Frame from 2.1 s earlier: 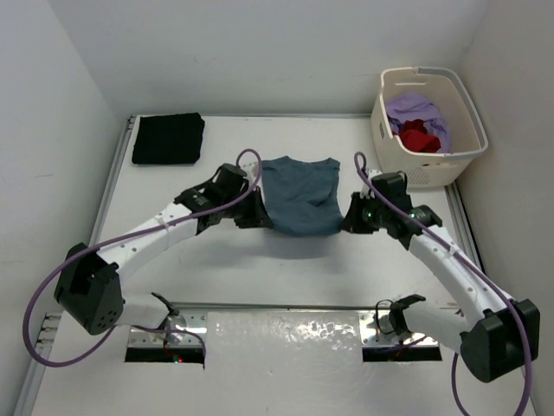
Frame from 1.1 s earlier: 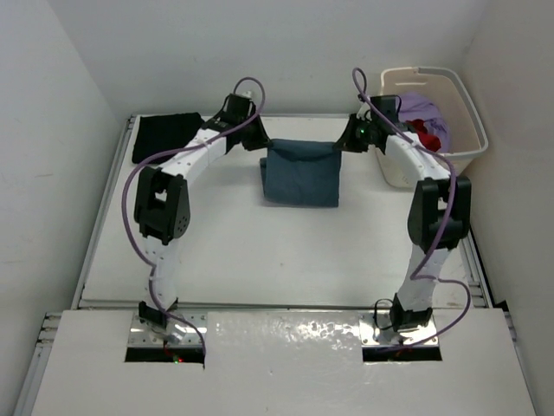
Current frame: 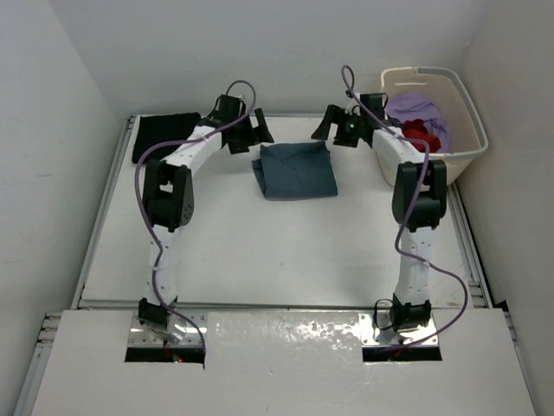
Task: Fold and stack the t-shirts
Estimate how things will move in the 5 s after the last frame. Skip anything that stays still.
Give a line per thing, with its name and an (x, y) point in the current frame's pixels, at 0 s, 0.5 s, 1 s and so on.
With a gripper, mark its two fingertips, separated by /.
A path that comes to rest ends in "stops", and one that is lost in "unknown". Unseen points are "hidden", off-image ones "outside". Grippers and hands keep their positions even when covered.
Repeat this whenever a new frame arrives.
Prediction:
teal t-shirt: (295, 171) (295, 175) (292, 177) (291, 177) (292, 177) (292, 176) (274, 168) (239, 153) (206, 139) (185, 125) (176, 126)
robot's left gripper: (252, 150)/(275, 142) (280, 185)/(302, 179) (273, 193)/(294, 186) (259, 166)/(284, 160) (247, 187)/(272, 179) (266, 178)/(267, 177) (257, 163)/(259, 163) (217, 133)/(219, 134) (194, 118)/(196, 119) (172, 104)/(174, 105) (151, 109)/(153, 110)
robot's right gripper: (312, 137)/(333, 142) (313, 153)/(334, 159) (309, 161)/(331, 167) (306, 167)/(327, 171) (313, 166)/(337, 168) (317, 166)/(342, 167) (328, 169)/(354, 169) (334, 178)/(361, 175) (338, 179)/(366, 177) stops

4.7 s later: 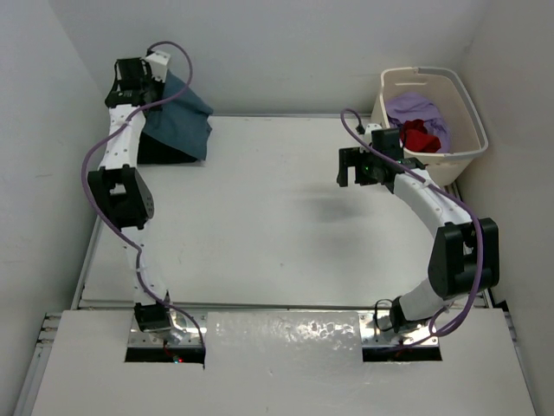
teal t-shirt: (175, 119) (177, 132) stops
purple t-shirt: (418, 120) (418, 120) (418, 120) (418, 120) (418, 120) (418, 120) (418, 117) (417, 101) (386, 77) (294, 115) (250, 175)
robot's left gripper: (156, 99)/(159, 100) (143, 121)/(160, 125) (116, 112)/(146, 109) (141, 131)/(171, 116) (169, 165)/(197, 149) (170, 150)/(198, 136) (176, 144)/(203, 131) (181, 141)/(208, 129) (181, 141)/(208, 129) (179, 156)/(206, 144) (165, 172)/(192, 155)
robot's right gripper: (338, 179)/(367, 176) (339, 184)/(368, 181) (342, 182)/(371, 179) (350, 179)/(381, 178) (366, 123)/(399, 126) (403, 94)/(430, 105) (412, 115)/(421, 120) (426, 87)/(427, 87) outside outside (329, 137)/(337, 136)

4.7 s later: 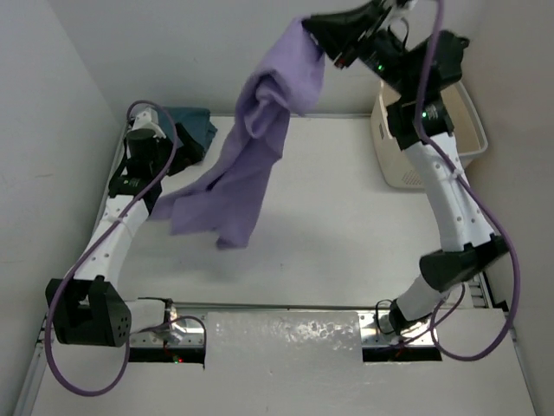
purple t-shirt: (245, 148) (254, 193) (263, 239) (263, 240) (262, 233) (263, 232) (263, 232) (263, 230) (258, 209) (254, 188) (251, 185)
robot's left gripper: (175, 160)/(202, 147) (164, 189)/(191, 170) (198, 270)/(224, 252) (208, 273)/(236, 258) (210, 208)/(238, 197) (170, 246)/(194, 227) (194, 217)/(196, 216) (189, 213)/(190, 213) (165, 147)/(166, 146) (75, 84)/(76, 83) outside
robot's right gripper: (307, 16)/(308, 16) (335, 171)/(364, 170) (331, 206)/(359, 203) (331, 213)/(358, 211) (337, 197)/(365, 196) (340, 208)/(368, 207) (343, 217)/(371, 215) (348, 213)/(352, 212) (364, 165)/(365, 165) (430, 115)/(431, 115) (518, 123)/(520, 123)

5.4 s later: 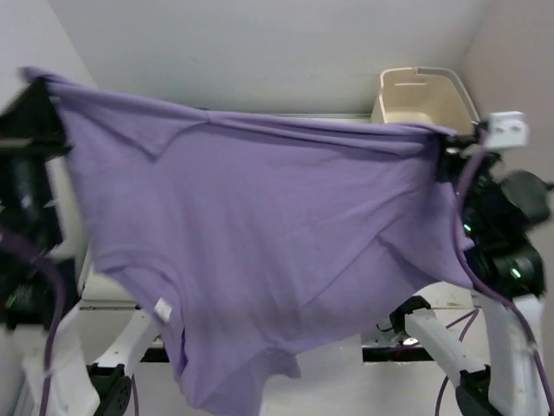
purple t-shirt: (253, 221) (279, 244) (278, 243) (278, 242) (283, 239) (284, 236) (283, 233) (281, 215) (279, 197) (279, 190) (279, 190)
robot's left gripper: (47, 69)/(49, 68) (171, 149)/(190, 138) (180, 164)/(205, 149) (200, 223)/(224, 209) (201, 226)/(224, 212) (201, 221)/(225, 208) (203, 208)/(227, 194) (217, 171)/(239, 160) (226, 143)/(249, 135) (204, 158)/(232, 148) (208, 244)/(234, 232)
robot's right gripper: (443, 130)/(444, 130) (357, 194)/(387, 191) (349, 203)/(378, 204) (344, 203)/(367, 205) (354, 195)/(355, 195) (342, 118)/(368, 121) (327, 161)/(355, 159) (345, 210)/(372, 211) (345, 191)/(372, 192) (367, 227)/(399, 226) (376, 242)/(408, 239)

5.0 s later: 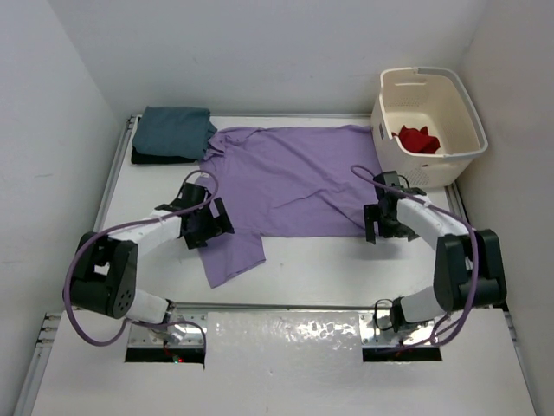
purple t-shirt: (279, 190) (280, 189) (280, 189) (280, 189) (280, 189) (285, 184) (293, 165) (264, 155) (242, 215) (271, 235) (273, 219)
robot's left gripper: (208, 244)/(234, 232) (209, 239)/(234, 226) (207, 239)/(233, 226) (191, 250)/(218, 233) (199, 286)/(218, 272) (219, 276)/(220, 275) (192, 169)/(193, 169) (50, 73)/(52, 72) outside (167, 75)/(169, 74) (201, 119)/(202, 119)
robot's right gripper: (376, 242)/(408, 239) (385, 229)/(415, 232) (385, 218)/(415, 225) (377, 228)/(400, 236) (382, 225)/(397, 232) (390, 225)/(391, 225) (397, 186)/(397, 186) (477, 96)/(478, 96) outside (404, 154)/(405, 154) (371, 172)/(372, 172)

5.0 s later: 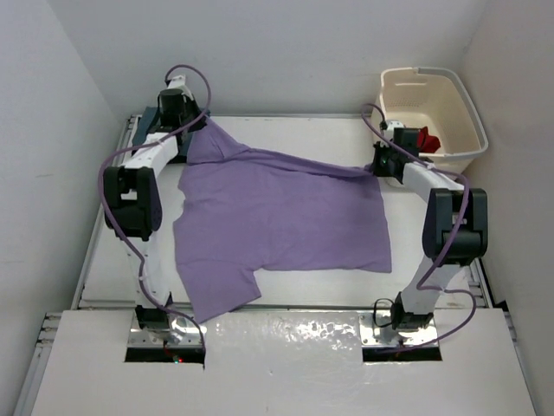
purple t-shirt: (273, 217) (273, 219) (274, 230) (274, 233) (274, 233) (274, 230) (274, 221) (274, 217) stops
robot's left gripper: (203, 117)/(204, 117) (195, 134)/(197, 134) (191, 193)/(192, 193) (186, 216)/(187, 215) (180, 253)/(204, 233) (197, 208)/(220, 191) (210, 194)/(231, 178) (207, 192)/(230, 177) (188, 233)/(212, 213) (198, 302)/(223, 284) (203, 298)/(212, 292)
robot's right gripper: (372, 169)/(372, 169) (375, 165)/(376, 165) (378, 175)/(378, 175) (381, 185)/(381, 185) (374, 195)/(398, 197) (344, 194)/(372, 191) (343, 190)/(369, 191) (343, 185)/(370, 184) (361, 198)/(392, 202) (370, 228)/(400, 236) (373, 236)/(403, 245)

